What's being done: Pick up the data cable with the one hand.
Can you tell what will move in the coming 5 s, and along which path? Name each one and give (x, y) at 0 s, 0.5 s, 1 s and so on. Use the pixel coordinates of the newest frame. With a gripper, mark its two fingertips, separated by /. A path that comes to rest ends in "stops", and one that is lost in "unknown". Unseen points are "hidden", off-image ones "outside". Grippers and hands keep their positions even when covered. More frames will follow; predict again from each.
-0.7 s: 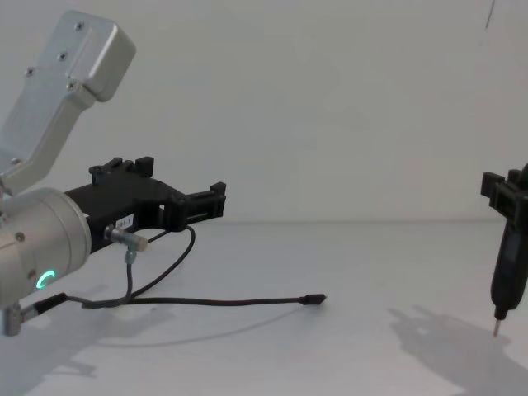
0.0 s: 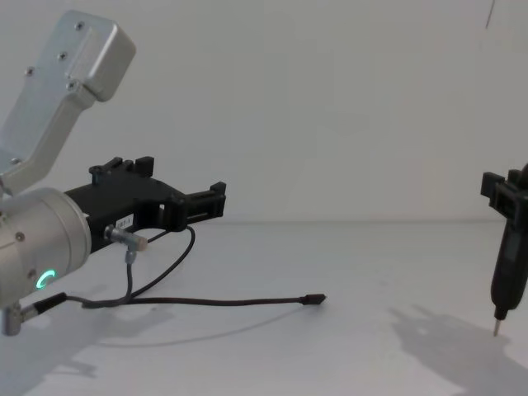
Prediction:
left gripper: (219, 192)/(147, 166) (235, 189)/(168, 161) (242, 196)/(182, 168) (237, 222)/(185, 192) (232, 247)/(188, 216) (229, 270)/(189, 237) (231, 289)/(191, 255) (244, 304)/(205, 267) (252, 324)/(220, 288) (249, 325)/(231, 301) (238, 310)/(230, 299)

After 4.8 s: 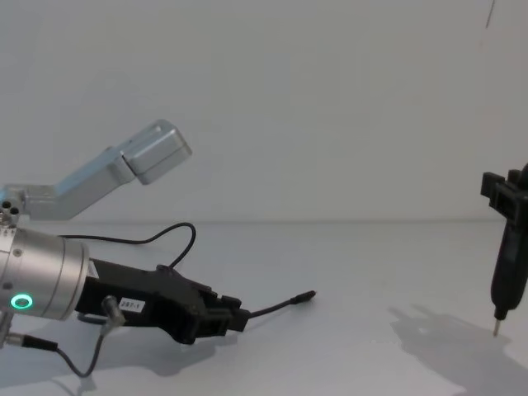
black data cable: (160, 285) (161, 283) (161, 280) (155, 281) (144, 286) (142, 288) stops
black voltage tester pen: (513, 259) (513, 259) (513, 259) (509, 247) (492, 205) (452, 163) (406, 134) (396, 131) (386, 129) (381, 135) (382, 153)
left gripper: (243, 320)/(235, 308) (229, 296)/(223, 286) (215, 272)/(210, 264) (196, 260)/(193, 253) (177, 265)/(174, 257) (172, 266)/(169, 258) stops
right gripper: (488, 184)/(514, 179) (488, 184)/(514, 179) (488, 183)/(514, 178) (487, 172)/(512, 168) (476, 131)/(500, 132) (450, 84)/(470, 83) (412, 52)/(433, 54) (404, 49)/(424, 53) (396, 46)/(415, 51) (391, 52)/(410, 58) (391, 72)/(409, 78)

